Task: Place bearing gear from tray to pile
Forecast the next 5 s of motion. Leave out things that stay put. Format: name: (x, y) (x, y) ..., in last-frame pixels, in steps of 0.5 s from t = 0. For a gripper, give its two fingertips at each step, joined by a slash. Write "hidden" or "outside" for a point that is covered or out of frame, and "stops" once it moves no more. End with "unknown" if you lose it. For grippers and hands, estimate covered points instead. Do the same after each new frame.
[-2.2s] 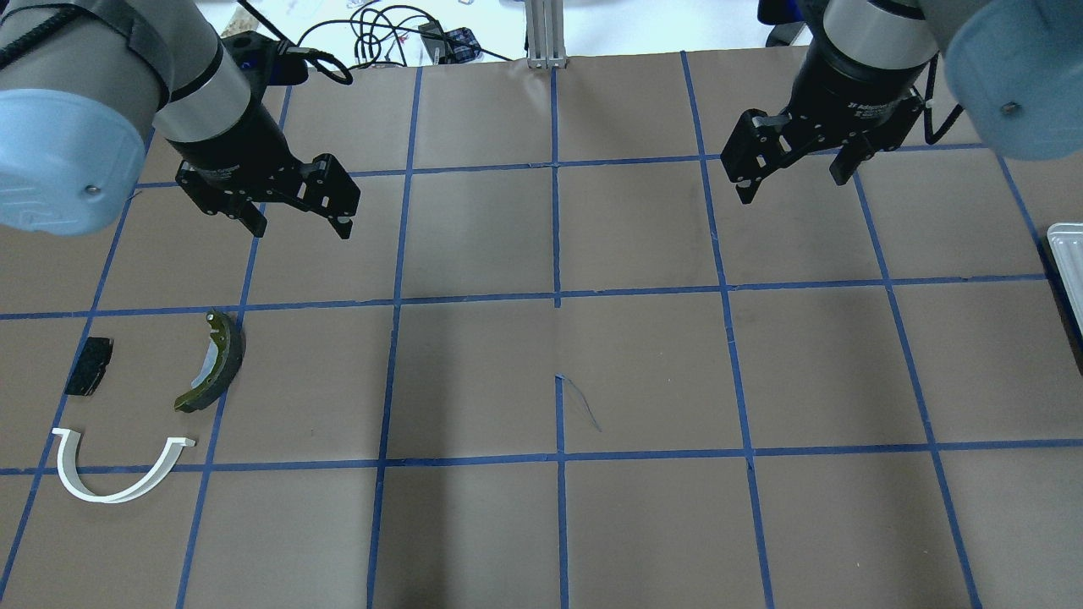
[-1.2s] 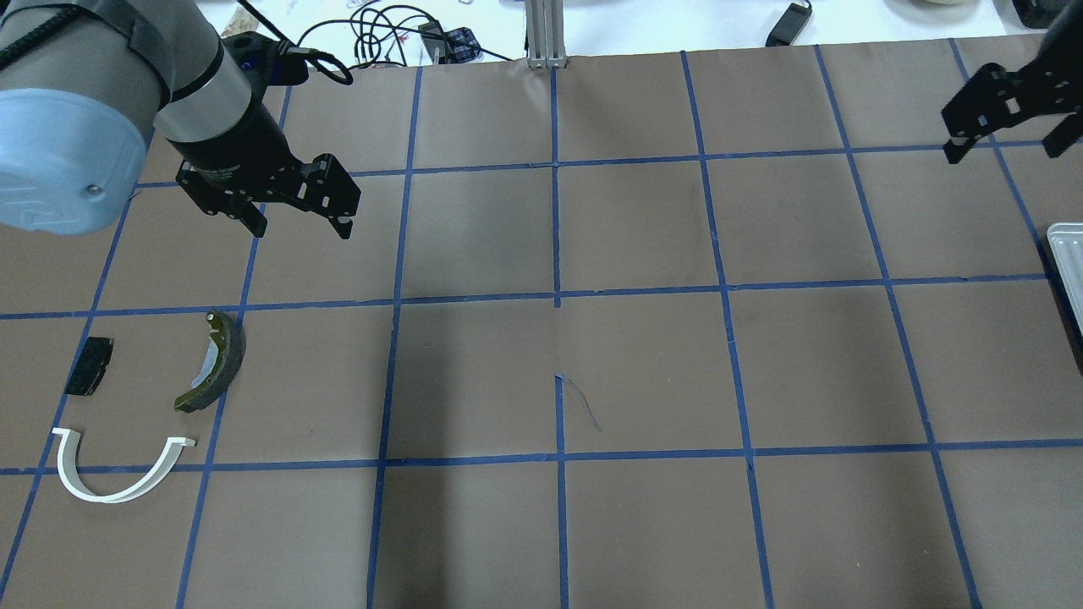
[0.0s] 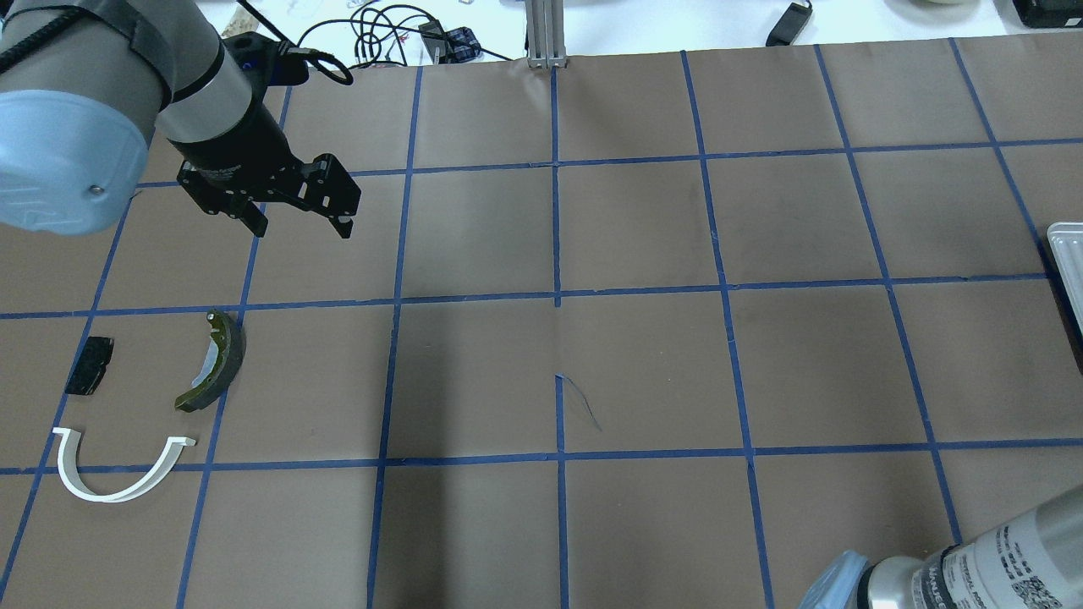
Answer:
small black bearing gear: hidden hidden hidden hidden hidden hidden hidden hidden hidden (765, 242) (663, 292)
robot's right gripper: outside outside outside outside outside outside outside outside (1024, 220)/(1042, 218) (778, 239)/(795, 237) (614, 308)/(630, 307)

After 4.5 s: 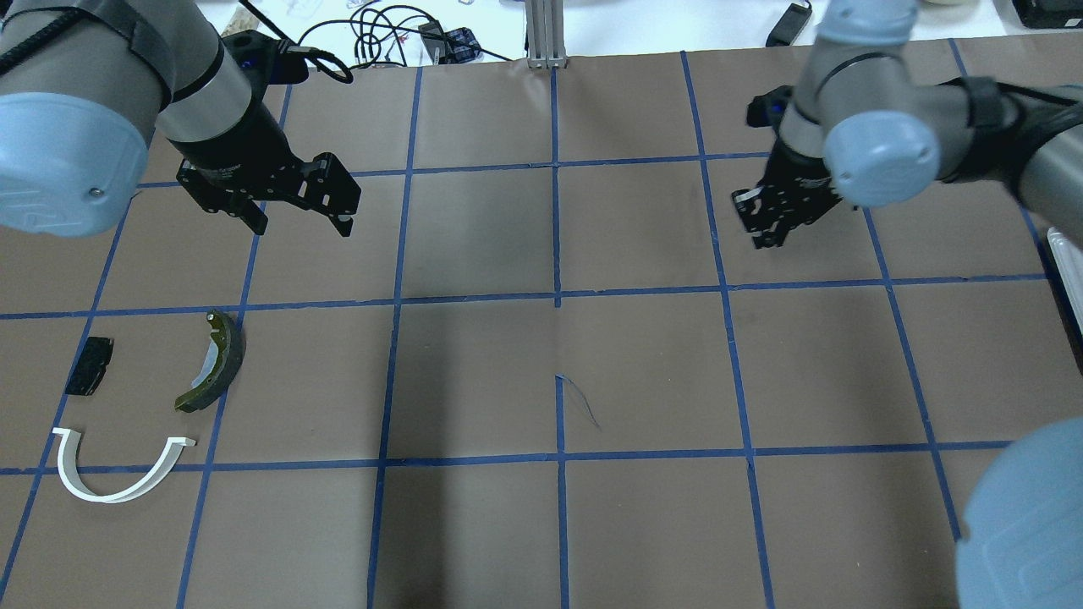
small black bearing gear: (765, 242) (657, 296) (557, 345) stops
robot's left gripper: (269, 229)/(347, 230) (269, 228)/(347, 230) (273, 227)/(350, 227) (284, 221)/(360, 217) (329, 232)/(402, 227) (436, 265)/(504, 266) (498, 310)/(561, 315) (517, 327)/(577, 334) (526, 339)/(581, 345) (532, 343)/(576, 349) (545, 346)/(560, 348)
robot's right gripper: (765, 243)/(782, 241) (607, 312)/(623, 311) (556, 346)/(574, 345) (536, 336)/(573, 337) (651, 249)/(714, 248) (870, 201)/(937, 195) (1037, 226)/outside outside outside outside outside

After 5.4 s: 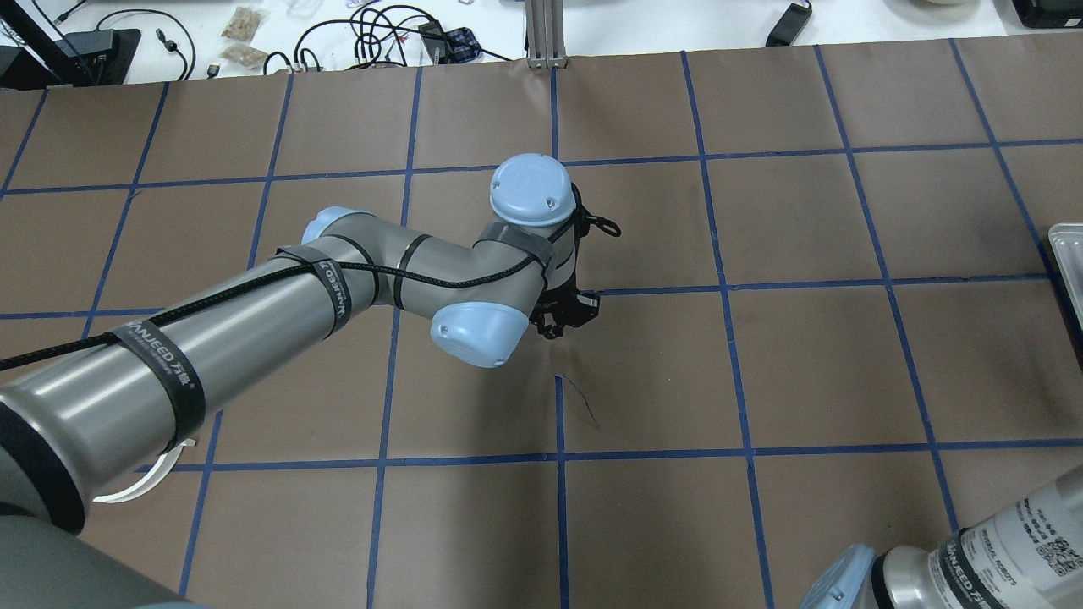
small black bearing gear: (550, 332) (425, 306) (300, 281) (187, 277) (146, 321) (154, 342) (166, 357) (170, 363) stops
small black bearing gear: hidden hidden hidden (843, 220) (663, 262) (562, 313) (514, 346) stops
robot's left gripper: (540, 322)/(555, 323) (442, 235)/(457, 234) (282, 232)/(298, 231) (169, 277)/(185, 277) (137, 321)/(152, 321) (151, 346)/(165, 345) (160, 356)/(174, 356) (157, 356)/(178, 356) (111, 302)/(168, 303) (199, 220)/(265, 219) (347, 235)/(413, 235)
robot's right gripper: outside outside (1054, 219)/(1071, 216) (831, 220)/(847, 219) (633, 269)/(649, 270) (527, 327)/(543, 330) (516, 320)/(543, 328) (602, 236)/(669, 246) (706, 200)/(791, 205) (727, 196)/(823, 199) (756, 161)/(854, 151)

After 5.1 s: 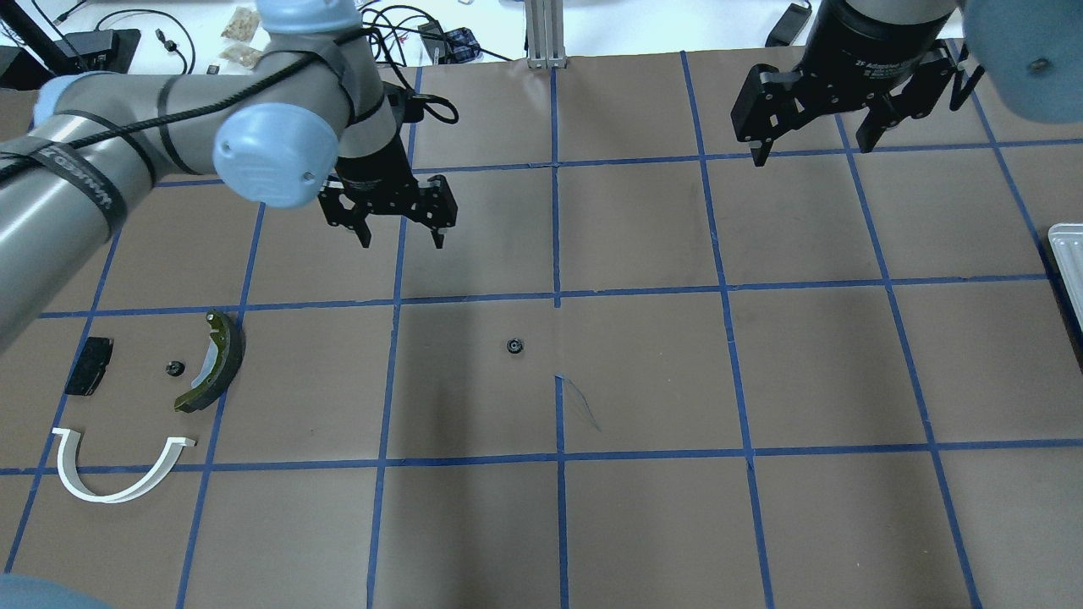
small black bearing gear: (514, 347) (514, 347) (514, 347) (514, 347) (514, 347) (482, 335) (385, 299) (288, 263) (191, 263) (131, 322) (131, 345)
robot's left gripper: (367, 242)/(433, 242) (452, 294)/(515, 295) (469, 323)/(528, 324) (478, 338)/(533, 340) (485, 344)/(530, 347) (498, 341)/(518, 342) (466, 288)/(481, 288) (320, 222)/(335, 222) (171, 262)/(187, 262) (122, 321)/(136, 322) (126, 346)/(140, 347)

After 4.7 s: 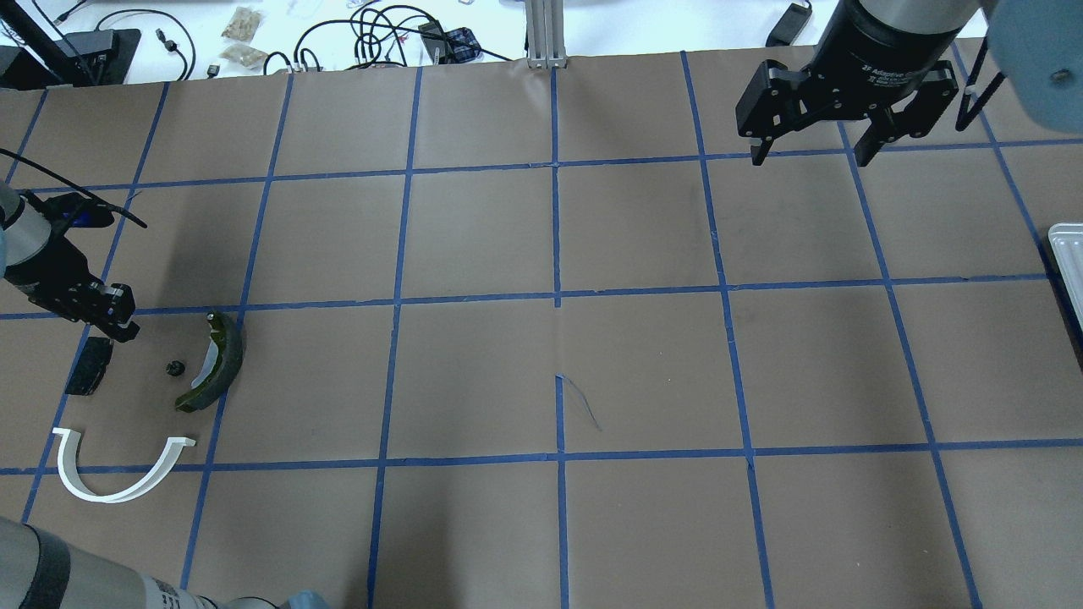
small black bearing gear: (125, 335) (134, 350) (140, 357) (146, 363) (152, 368) stops
robot's left gripper: (120, 332)/(134, 333) (133, 353)/(146, 354) (143, 363)/(156, 364) (146, 367)/(159, 368) (148, 368)/(161, 369) (142, 363)/(162, 365) (107, 342)/(161, 347) (97, 295)/(160, 297) (157, 234)/(230, 236) (209, 215)/(288, 222) (248, 217)/(327, 219)
robot's right gripper: (757, 160)/(853, 162) (757, 160)/(853, 162) (758, 160)/(854, 161) (758, 160)/(853, 161) (758, 160)/(854, 161) (758, 160)/(854, 161) (758, 160)/(854, 161) (757, 160)/(853, 161) (758, 160)/(853, 161) (758, 160)/(854, 161) (760, 130)/(858, 131)

